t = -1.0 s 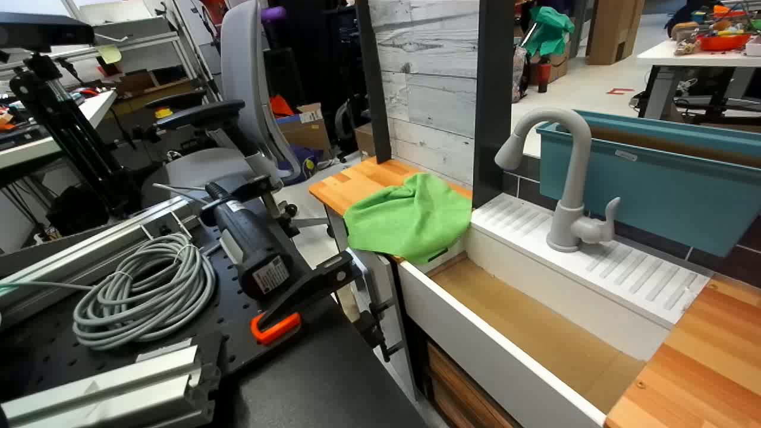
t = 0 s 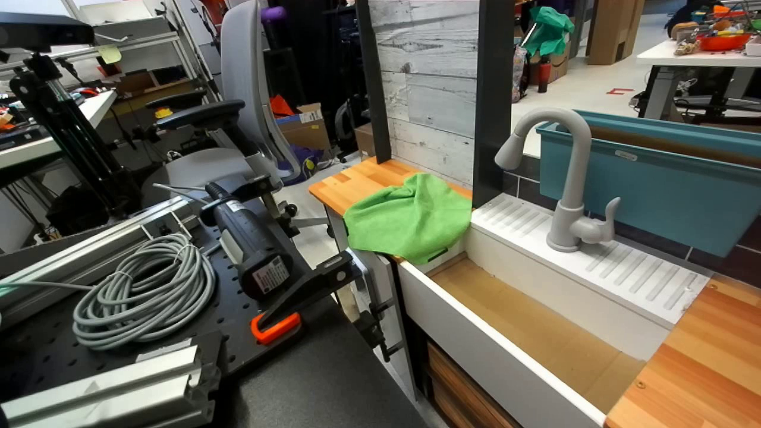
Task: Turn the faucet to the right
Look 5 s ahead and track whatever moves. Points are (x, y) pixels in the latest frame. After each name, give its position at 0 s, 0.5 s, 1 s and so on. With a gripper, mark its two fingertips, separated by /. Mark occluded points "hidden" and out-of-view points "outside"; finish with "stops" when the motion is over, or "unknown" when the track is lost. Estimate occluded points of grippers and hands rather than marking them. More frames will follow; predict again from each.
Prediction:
gripper: outside outside outside outside (539, 71)/(543, 22) (537, 124)/(544, 80) (540, 138)/(544, 109) (535, 137)/(536, 126) (539, 142)/(536, 132) (547, 143)/(540, 136) (555, 146)/(544, 140)

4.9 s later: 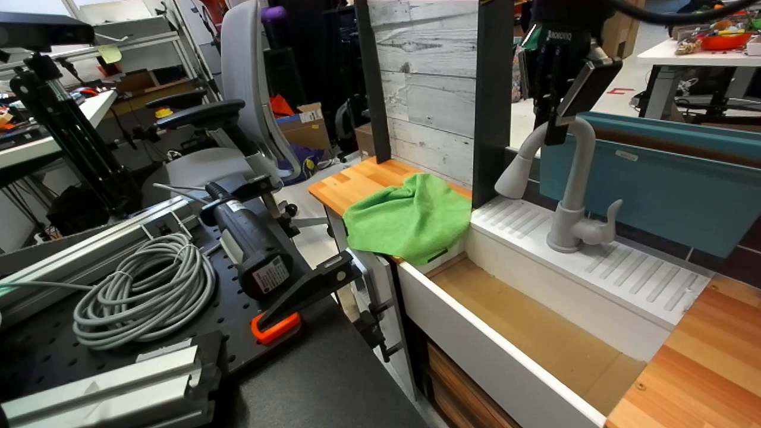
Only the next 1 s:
gripper: (554, 145)/(543, 139) (564, 148)/(548, 143) (621, 113)/(558, 103)

